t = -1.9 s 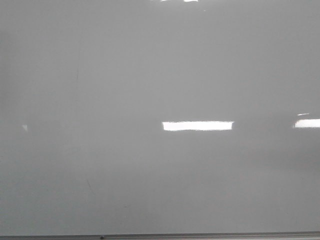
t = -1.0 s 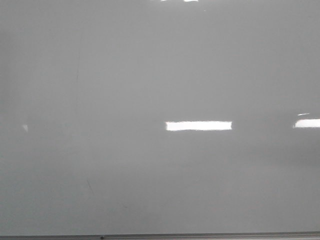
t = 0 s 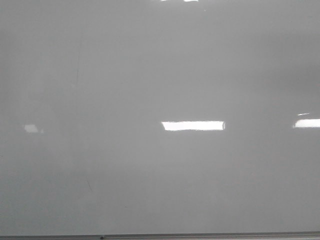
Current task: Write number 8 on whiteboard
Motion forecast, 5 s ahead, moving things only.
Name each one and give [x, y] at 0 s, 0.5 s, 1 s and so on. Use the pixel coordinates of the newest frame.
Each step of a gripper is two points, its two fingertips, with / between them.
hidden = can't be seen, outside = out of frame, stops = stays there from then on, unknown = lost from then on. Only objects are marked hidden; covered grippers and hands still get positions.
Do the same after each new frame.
whiteboard marker with red magnet: hidden hidden hidden hidden hidden [0, 62] [2, 50] [3, 38] [22, 34] [64, 41] [107, 48]
robot's left gripper: outside outside outside outside outside outside outside outside [12, 70]/[16, 72] [72, 87]/[73, 90] [80, 83]/[80, 87]

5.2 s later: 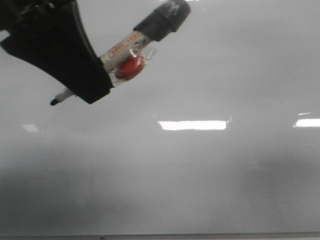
whiteboard marker with red magnet: [123, 51] [146, 56] [149, 59] [162, 52] [199, 32] [222, 19] [210, 39] [225, 53] [217, 29] [208, 4] [280, 36]
robot's left gripper: [101, 81]/[102, 85] [124, 87]/[123, 92] [123, 87]/[123, 92] [109, 62]/[108, 77] [7, 3]/[15, 8] outside/[21, 3] outside/[24, 0] outside/[24, 1] [13, 0]/[22, 3] outside/[23, 3] [109, 32]/[115, 44]
robot's right gripper: outside [231, 53]/[227, 41] [177, 55]/[178, 50] [197, 47]/[198, 43] [272, 7]/[282, 7] [235, 16]/[245, 16] [208, 37]/[217, 37] [230, 87]/[240, 85] [225, 47]/[235, 46] [225, 14]/[234, 12] outside

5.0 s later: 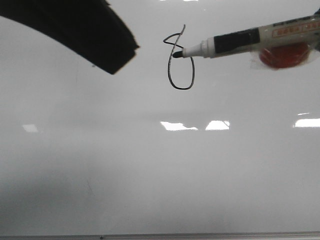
whiteboard marker with red magnet: [280, 37] [280, 37] [261, 38] [202, 43] [2, 3] hidden [0, 42] [0, 70] stops
robot's left gripper: [109, 32]/[116, 44] [222, 52]/[240, 74] [235, 54]/[240, 59] [161, 55]/[163, 59] outside outside outside outside/[1, 85] outside outside outside

